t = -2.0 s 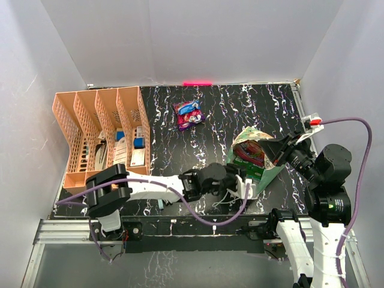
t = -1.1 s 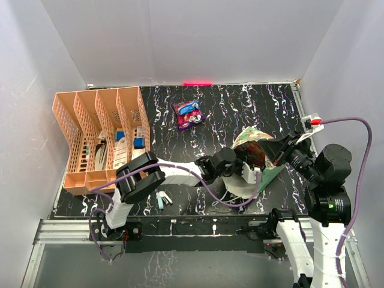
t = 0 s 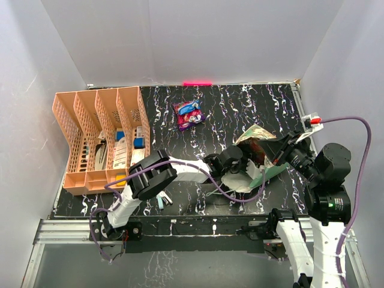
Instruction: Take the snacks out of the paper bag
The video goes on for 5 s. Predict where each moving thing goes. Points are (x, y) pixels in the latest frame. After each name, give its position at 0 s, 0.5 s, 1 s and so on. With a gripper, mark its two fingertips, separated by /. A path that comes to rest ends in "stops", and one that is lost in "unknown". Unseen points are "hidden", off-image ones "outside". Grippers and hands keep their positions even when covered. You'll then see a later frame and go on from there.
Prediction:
green paper bag: (255, 160) (255, 160) (253, 164) (251, 168) (258, 161) (266, 157) (278, 158) (275, 159) (273, 160) (274, 150) (258, 136)
purple Fox's candy packet: (254, 152) (254, 152) (247, 163) (240, 175) (235, 155) (200, 128) (193, 130) (192, 142) (191, 149) stops
yellow-green snack packet: hidden hidden hidden (245, 162) (253, 164) (259, 158) (271, 147) (268, 148) (267, 148) hidden (250, 123)
green snack packet with white labels: hidden hidden hidden (245, 158) (256, 157) (260, 158) hidden hidden hidden hidden hidden
robot's left gripper: (247, 145)/(246, 151) (247, 147)/(247, 147) (239, 152)/(239, 152) (237, 166)/(237, 166) (215, 136)/(215, 136) (185, 130)/(185, 130) (185, 131)/(185, 131) (177, 155)/(187, 166) (182, 146)/(195, 157) (175, 148)/(188, 159) (175, 150)/(189, 160)
robot's right gripper: (258, 139)/(258, 139) (259, 139)/(259, 139) (260, 139)/(260, 139) (261, 137)/(261, 137) (288, 123)/(288, 123) (301, 120)/(301, 120) (300, 122)/(301, 122) (283, 125)/(284, 125) (303, 121)/(303, 120) (286, 98)/(286, 98) (272, 103)/(272, 102)

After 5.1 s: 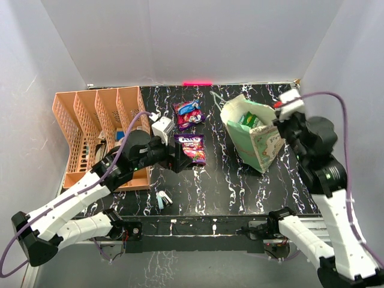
green paper bag: (254, 133) (268, 148) (275, 156) (275, 157) (269, 156) (248, 152) (250, 151) (265, 149) (265, 149) (248, 155) (246, 158)
yellow-green snack packet: (250, 123) (264, 138) (272, 147) (273, 148) (266, 147) (242, 146) (245, 146) (261, 145) (262, 148) (243, 155) (242, 158)
robot's left gripper: (178, 149)/(192, 158) (202, 132)/(217, 131) (233, 129)/(245, 127) (255, 124)/(263, 123) (247, 127)/(247, 127) (232, 129)/(232, 129) (232, 129)/(232, 129) (242, 140)/(247, 139) (212, 161)/(223, 162) (209, 161)/(219, 171) (243, 190)/(248, 204)
robot's right gripper: (281, 110)/(281, 110) (307, 131)/(307, 131) (317, 145)/(318, 145) (314, 146)/(315, 147) (302, 144)/(304, 146) (280, 137)/(292, 147) (281, 137)/(283, 139) (296, 102)/(297, 102) (258, 116)/(258, 116) (248, 147)/(248, 146) (239, 137)/(240, 137)

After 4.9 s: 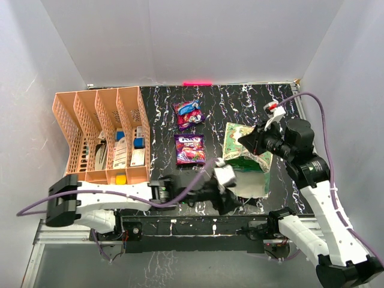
green paper bag: (247, 160) (244, 155) (244, 155) (245, 156) (244, 159) (244, 160) (245, 161) (246, 160) (249, 156) (253, 156) (254, 160)
robot's left gripper: (236, 186)/(243, 202) (253, 181)/(255, 185) (243, 171)/(248, 176) (252, 157)/(253, 158) (253, 149)/(265, 154) (258, 152)/(258, 152) (253, 152)/(259, 155) (250, 151)/(263, 154) (255, 147)/(263, 148) (270, 147)/(270, 147) (254, 158)/(254, 158)
robot's right gripper: (239, 138)/(239, 138) (241, 130)/(242, 130) (243, 128)/(243, 128) (244, 126)/(244, 126) (244, 126)/(244, 126) (248, 127)/(249, 127) (254, 126)/(254, 126) (253, 125)/(253, 125) (254, 126)/(254, 126) (260, 132)/(261, 132) (280, 130)/(281, 130)

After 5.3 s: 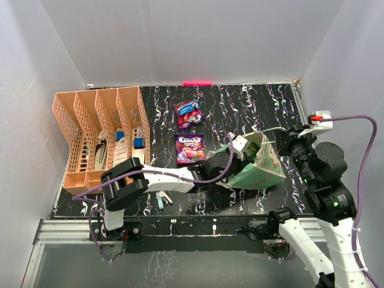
green paper bag: (253, 163) (252, 164) (256, 157) (266, 153) (268, 153) (264, 158) (265, 159) (265, 159) (265, 159) (263, 162) (261, 164)
yellow-green snack packet: (250, 154) (240, 162) (223, 139) (194, 134) hidden (192, 130) (187, 139) (186, 143) stops
green snack packet with white labels: hidden hidden (250, 157) (263, 150) (265, 149) (259, 156) (259, 158) (259, 158) (259, 158) (259, 159) (255, 162)
teal Fox's candy packet: hidden hidden (246, 162) hidden (261, 156) (260, 160) (260, 161) (260, 161) (260, 161) (259, 164) (256, 167)
robot's left gripper: (252, 161)/(252, 161) (248, 150)/(248, 150) (221, 129)/(221, 129) (186, 111)/(186, 111) (181, 124)/(181, 124) (189, 122)/(189, 122) (194, 140)/(194, 140) (197, 153)/(197, 153) (195, 150)/(196, 164) (207, 151)/(213, 169) (250, 184)/(252, 189)
robot's right gripper: (275, 127)/(276, 127) (265, 126)/(266, 126) (297, 124)/(297, 124) (313, 99)/(313, 99) (264, 119)/(265, 119) (259, 131)/(260, 131) (260, 130)/(261, 130) (262, 130)/(262, 130) (263, 131)/(264, 131) (265, 131)/(266, 131) (263, 129)/(263, 129)

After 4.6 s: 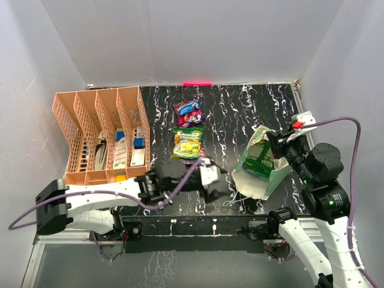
green paper bag: (263, 163) (260, 164) (261, 164) (262, 163) (259, 162) (255, 163) (256, 164) (260, 165) (266, 169) stops
green snack packet with white labels: (259, 159) (254, 163) (256, 159) (257, 156) (256, 155) (246, 154) (228, 149) (203, 139) (187, 136) (187, 139) (188, 140)
teal Fox's candy packet: (259, 164) (254, 168) hidden hidden hidden hidden hidden (259, 166) (269, 170) stops
robot's left gripper: (226, 172)/(230, 190) (256, 182)/(256, 184) (255, 168)/(255, 171) (263, 157)/(263, 169) (261, 153)/(261, 153) (253, 162)/(253, 162) (238, 169)/(238, 169) (190, 131)/(190, 131) (184, 122)/(184, 122) (190, 127)/(190, 127) (191, 141)/(191, 141)
robot's right gripper: (266, 129)/(267, 129) (262, 129)/(263, 129) (263, 128)/(264, 128) (263, 128)/(263, 128) (263, 129)/(263, 129) (266, 127)/(267, 127) (272, 126)/(273, 126) (281, 124)/(282, 124) stops

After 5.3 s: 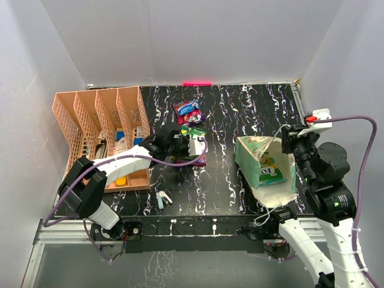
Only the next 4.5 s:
green paper bag: (266, 169) (266, 169) (266, 170) (265, 168) (267, 156) (270, 145) (272, 138) (272, 145) (268, 149) (265, 153)
teal Fox's candy packet: (269, 170) (269, 170) (268, 171) (265, 168) (268, 157) (271, 145) (271, 138) (263, 146) (259, 151) (257, 156)
robot's left gripper: (191, 148)/(191, 148) (190, 150)/(190, 150) (188, 146)/(189, 152) (189, 137)/(193, 152) (185, 138)/(191, 153) (185, 143)/(191, 158) (188, 146)/(193, 161) (219, 174)/(221, 189) (248, 174)/(247, 186) (252, 156)/(251, 161)
robot's right gripper: (282, 124)/(283, 123) (282, 124)/(283, 124) (282, 124)/(282, 124) (269, 122)/(269, 122) (301, 102)/(302, 102) (318, 61)/(319, 61) (261, 131)/(261, 131) (256, 138)/(256, 138) (255, 142)/(255, 142) (252, 143)/(253, 143)

